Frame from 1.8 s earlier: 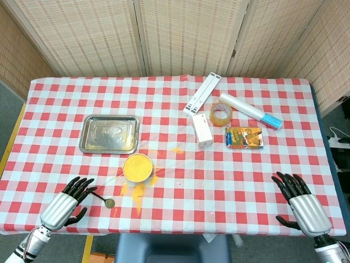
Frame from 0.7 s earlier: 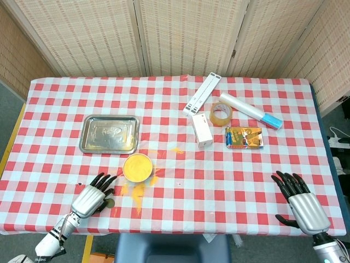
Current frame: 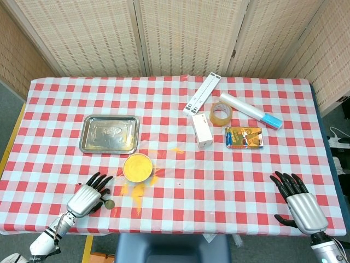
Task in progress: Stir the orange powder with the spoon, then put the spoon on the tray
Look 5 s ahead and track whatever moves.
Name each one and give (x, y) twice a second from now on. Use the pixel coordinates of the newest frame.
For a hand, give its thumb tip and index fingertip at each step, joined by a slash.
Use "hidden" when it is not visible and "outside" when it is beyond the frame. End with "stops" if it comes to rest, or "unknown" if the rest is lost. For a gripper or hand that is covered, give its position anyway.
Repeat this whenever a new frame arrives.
small metal spoon: (101, 199) (101, 199) (102, 196) (109, 185) (123, 170) (131, 164) (131, 163) (131, 163) (130, 165) stops
left robot hand: (102, 202)/(109, 191) (105, 201)/(109, 192) (105, 199)/(109, 190) (112, 188)/(115, 179) (126, 172)/(129, 164) (134, 167)/(138, 158) (132, 166)/(136, 156) (124, 163)/(130, 152) (118, 165)/(123, 155) (114, 167)/(119, 157) (110, 169)/(117, 158)
right robot hand: (275, 215)/(270, 176) (275, 215)/(270, 176) (275, 215)/(270, 176) (275, 215)/(271, 175) (277, 213)/(273, 173) (278, 212)/(275, 172) (277, 212)/(274, 173) (277, 212)/(274, 173) (277, 212)/(274, 173) (277, 214)/(273, 174) (276, 216)/(271, 176)

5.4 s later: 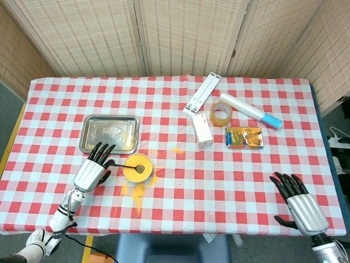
left robot hand: (110, 171)/(115, 162) (113, 169)/(117, 161) (114, 168)/(117, 160) (114, 167)/(117, 160) (115, 167)/(118, 161) (115, 167)/(118, 160) (115, 166)/(118, 159) (115, 165)/(118, 159) (114, 165)/(117, 158) (113, 163)/(114, 157) (113, 159)/(115, 151)

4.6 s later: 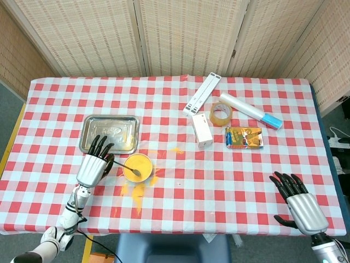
small metal spoon: (126, 167) (126, 161) (126, 158) (126, 161) (128, 165) (128, 159) (128, 160) (127, 165) (126, 168) (127, 167) (128, 163)
left robot hand: (112, 162)/(114, 156) (113, 158)/(115, 150) (113, 156)/(116, 147) (115, 159)/(116, 150) (117, 162)/(119, 153) (117, 155)/(119, 146) (117, 157)/(119, 148) (115, 161)/(117, 152) (113, 164)/(116, 155) (115, 162)/(117, 153) (116, 158)/(118, 148)
right robot hand: (274, 216)/(269, 176) (276, 216)/(272, 176) (277, 216)/(274, 175) stops

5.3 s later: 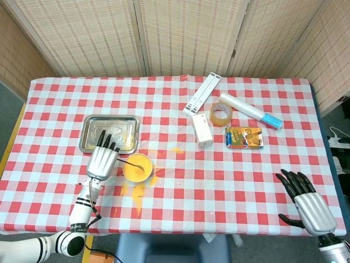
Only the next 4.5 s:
small metal spoon: (129, 163) (126, 168) (129, 163) (132, 157) (131, 159) (129, 164) (125, 161) (120, 149) (109, 137) (111, 141)
left robot hand: (116, 158)/(119, 149) (113, 164)/(115, 155) (119, 157)/(121, 148) (120, 153)/(123, 143) (120, 154)/(123, 145) (117, 160)/(119, 150) (112, 157)/(114, 147) (105, 146)/(107, 136) (95, 137)/(95, 128) (100, 140)/(101, 121)

